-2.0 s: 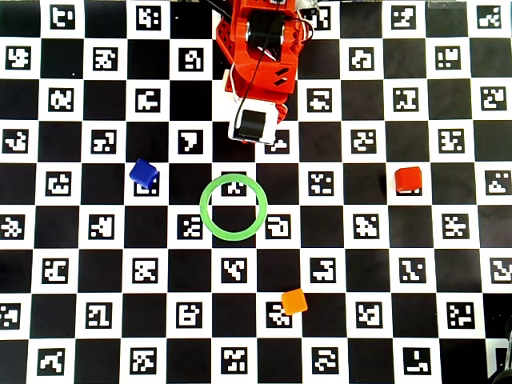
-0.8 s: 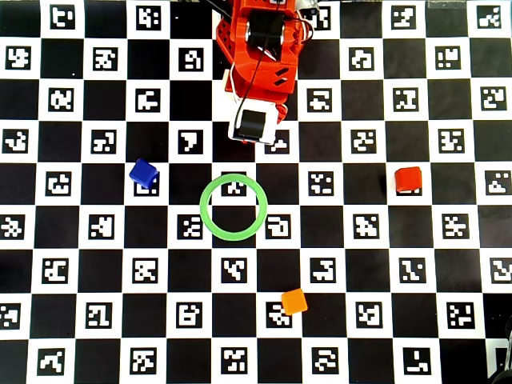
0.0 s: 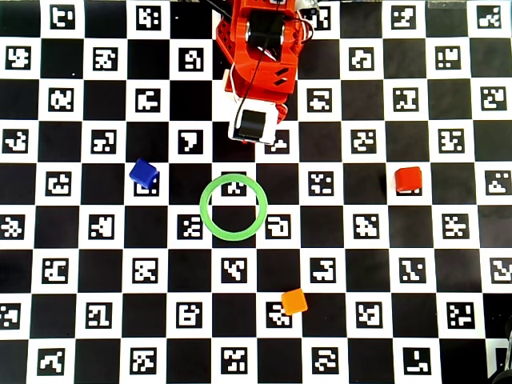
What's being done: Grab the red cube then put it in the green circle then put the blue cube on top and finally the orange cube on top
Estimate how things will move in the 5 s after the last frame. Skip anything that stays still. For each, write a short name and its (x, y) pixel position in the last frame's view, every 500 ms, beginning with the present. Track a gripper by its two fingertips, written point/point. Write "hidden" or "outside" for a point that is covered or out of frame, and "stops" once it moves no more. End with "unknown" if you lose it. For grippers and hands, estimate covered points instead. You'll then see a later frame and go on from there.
red robot gripper: (246, 142)/(253, 142) (246, 142)/(253, 142) (246, 142)/(253, 142) (248, 140)/(254, 141) (252, 137)/(258, 139) (267, 132)/(275, 137) (329, 122)/(341, 134) (406, 126)/(422, 150) (430, 157)/(444, 198) (422, 160)/(434, 204) (415, 163)/(424, 211)

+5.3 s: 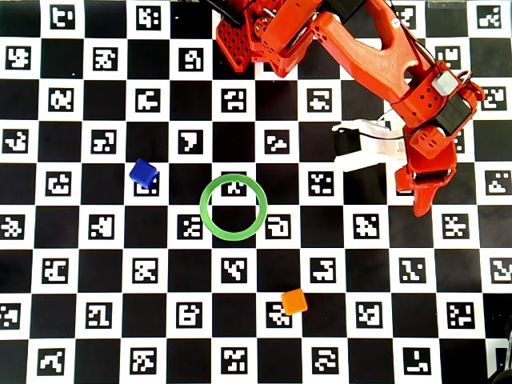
red robot gripper: (410, 165)/(418, 214) (410, 166)/(420, 217) (410, 167)/(420, 215) (410, 168)/(420, 210) (403, 167)/(410, 205) (403, 167)/(410, 205) (402, 168)/(409, 199) (402, 169)/(408, 192) (376, 169)/(382, 191) (343, 168)/(349, 190) (310, 167)/(317, 190)

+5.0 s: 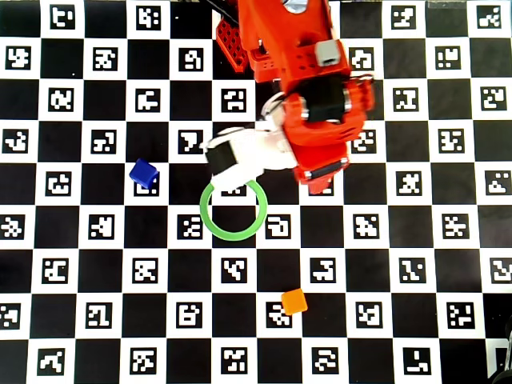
red robot gripper: (310, 167)/(317, 190) (277, 172)/(283, 195) (244, 176)/(248, 200) (234, 183)/(236, 207) (235, 191)/(234, 214) (239, 196)/(239, 218) (240, 196)/(240, 219) (237, 196)/(236, 218) (236, 195)/(235, 217) (236, 194)/(235, 217) (234, 191)/(232, 217)

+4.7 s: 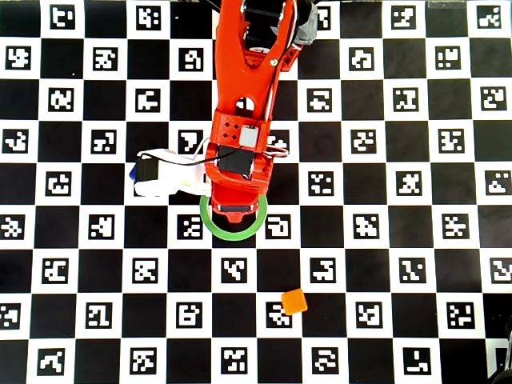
red robot gripper: (236, 194)/(235, 217) (232, 188)/(229, 217) (229, 182)/(223, 217) (214, 173)/(205, 213) (167, 157)/(150, 198) (153, 157)/(131, 201) (148, 160)/(125, 205) (149, 163)/(127, 209) (148, 162)/(128, 201) (149, 162)/(138, 186) (157, 160)/(146, 184)

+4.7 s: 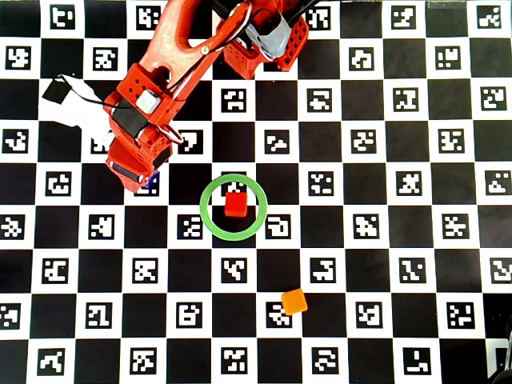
blue cube: (145, 174) (161, 170) (181, 174) (205, 187) (230, 200) hidden hidden hidden hidden hidden hidden
red robot gripper: (149, 162)/(138, 186) (165, 159)/(153, 182) (185, 163)/(174, 186) (208, 176)/(202, 200) (231, 189)/(229, 214) (238, 194)/(236, 218) (235, 194)/(233, 218) (235, 192)/(234, 216) (238, 190)/(238, 214) (238, 190)/(238, 214) (243, 185)/(241, 221)

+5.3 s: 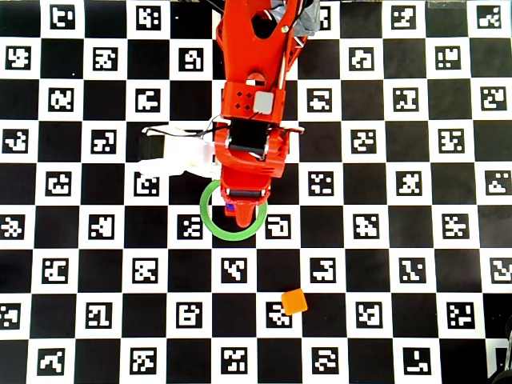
red robot gripper: (246, 182)/(243, 226) (264, 193)/(263, 240) (289, 239)/(298, 288) (293, 261)/(303, 310) (297, 282)/(308, 332) (296, 289)/(307, 338) (294, 291)/(307, 340) (294, 291)/(302, 322) (294, 291)/(299, 314) (291, 286)/(296, 309) (272, 274)/(275, 300)

